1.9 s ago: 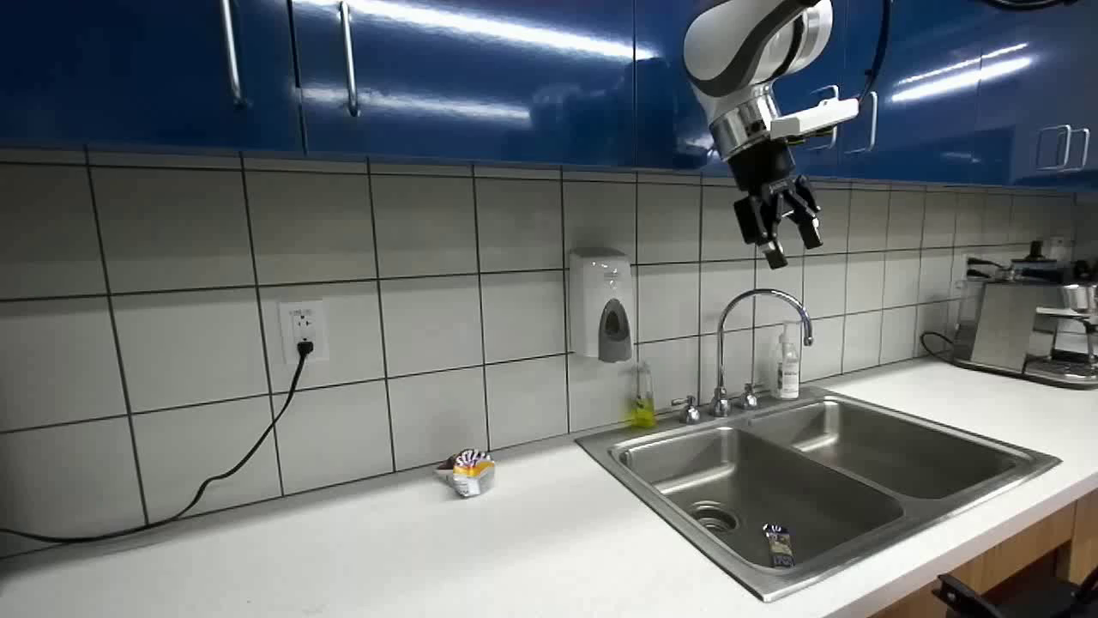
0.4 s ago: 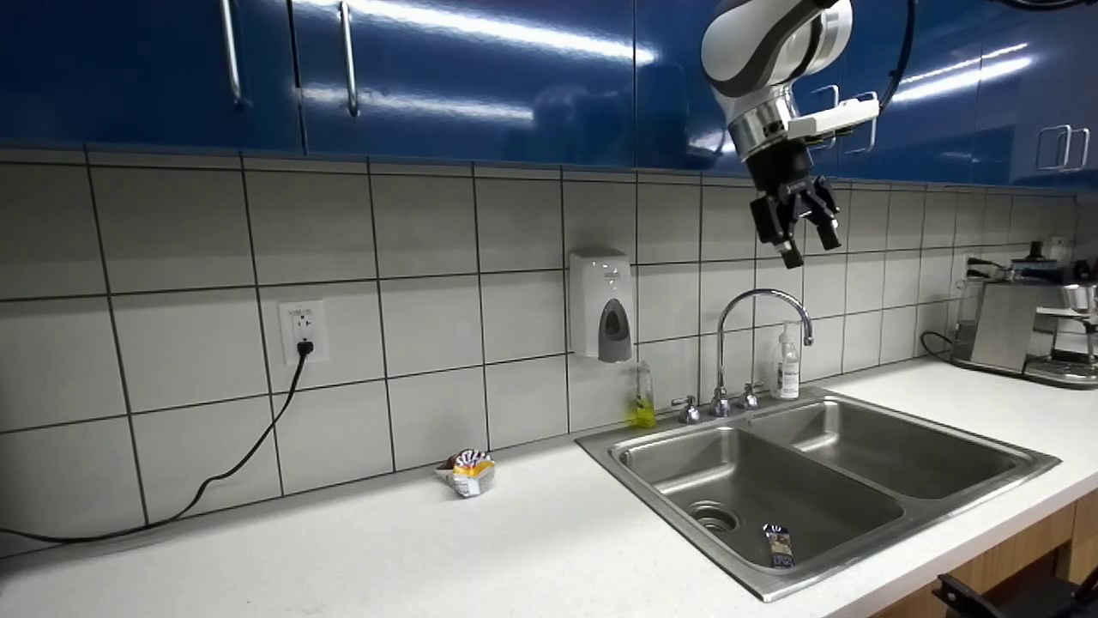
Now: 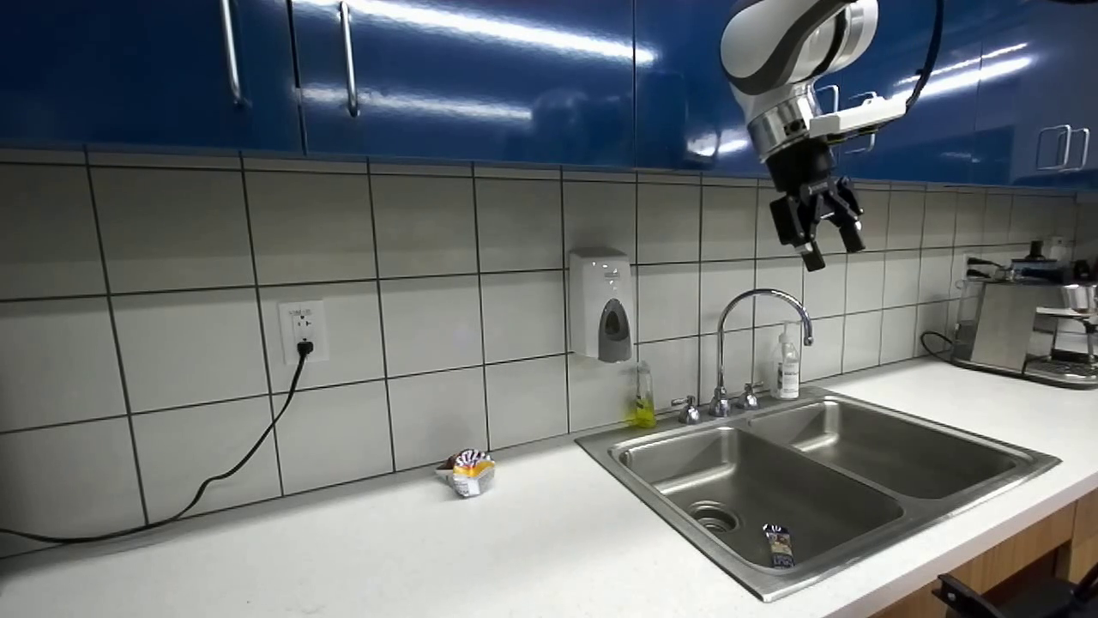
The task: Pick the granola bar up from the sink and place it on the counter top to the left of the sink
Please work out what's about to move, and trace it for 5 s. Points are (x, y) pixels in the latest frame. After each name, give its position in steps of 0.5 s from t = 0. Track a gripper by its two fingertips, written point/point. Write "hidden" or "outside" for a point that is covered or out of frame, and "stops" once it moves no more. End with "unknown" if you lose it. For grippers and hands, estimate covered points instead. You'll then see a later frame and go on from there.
gripper: (854, 251)/(821, 269) (879, 267)/(846, 285) (895, 303)/(862, 322) (876, 342)/(842, 362) (850, 376)/(814, 397) (841, 406)/(801, 426) (824, 422)/(782, 440) (813, 441)/(768, 454) (809, 457)/(764, 469) (810, 484)/(767, 498) (808, 498)/(765, 513)

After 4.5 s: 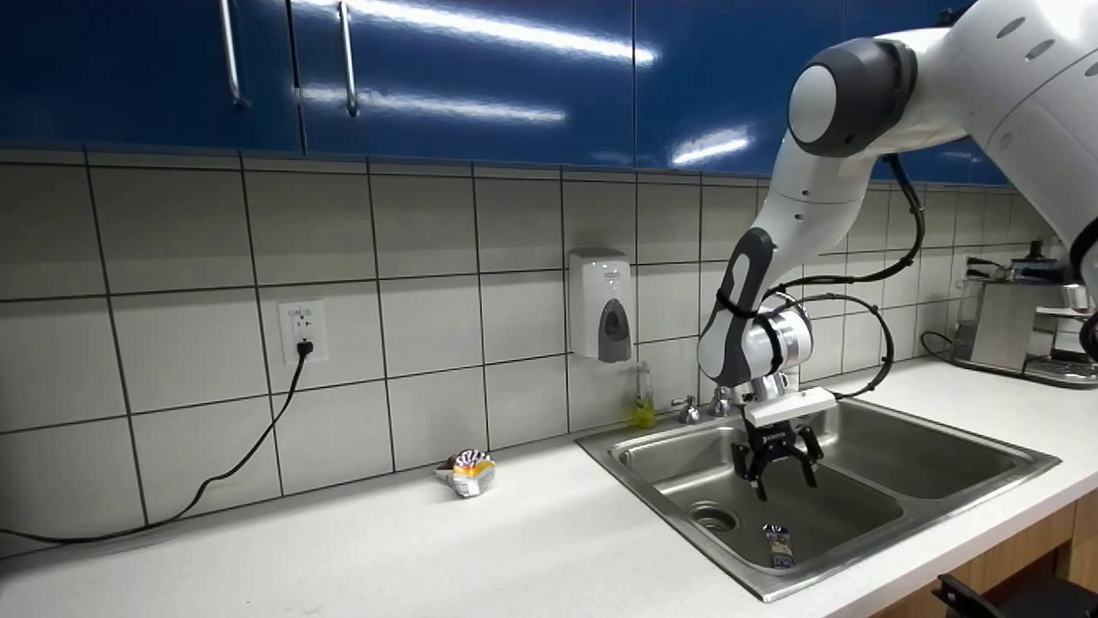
gripper: (810, 485)/(767, 499) (808, 498)/(765, 513) (807, 497)/(764, 512) (808, 501)/(765, 516) (810, 515)/(768, 531) (797, 523)/(753, 535) (799, 530)/(753, 537) (801, 537)/(753, 541) (804, 543)/(755, 544) (798, 551)/(769, 552) (793, 553)/(776, 554)

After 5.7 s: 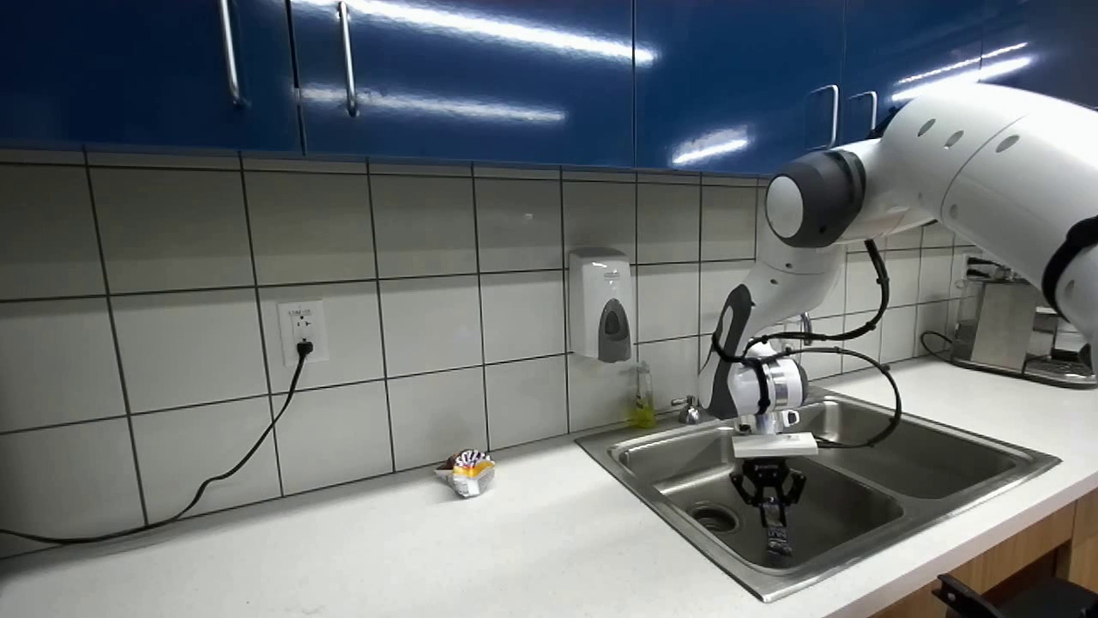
dark blue wrapped granola bar: (777, 532) (776, 511) (780, 501) (777, 491) (770, 482) (754, 484) (735, 490) (714, 507) (692, 525) (674, 544) (670, 565)
gripper: (783, 524)/(767, 525) (782, 503)/(766, 505) (784, 493)/(770, 498) (779, 485)/(767, 491) (771, 476)/(761, 484) (754, 476)/(745, 484) (735, 482)/(729, 492) (706, 498)/(702, 509) (683, 512)/(680, 524) (671, 537)/(670, 550) (667, 557)/(665, 570)

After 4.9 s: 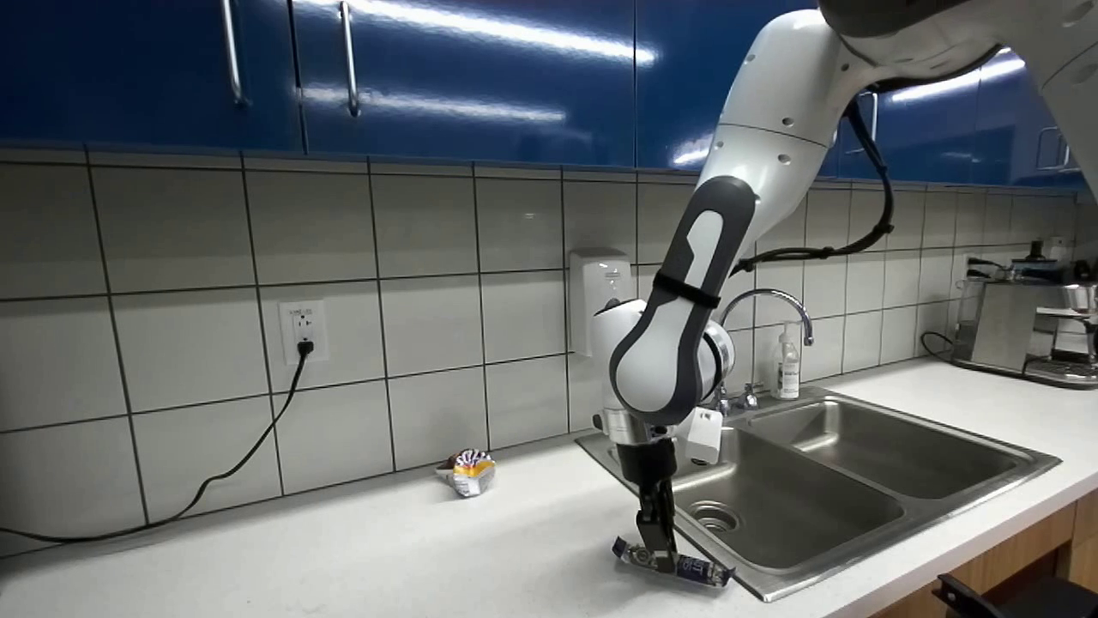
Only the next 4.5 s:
gripper: (668, 554)/(667, 568) (664, 559)/(662, 573) (667, 536)/(663, 568) (677, 506)/(669, 539) (702, 481)/(686, 510) (740, 472)/(718, 499) (786, 475)/(762, 503) (830, 482)/(801, 510) (847, 481)/(815, 507) unknown

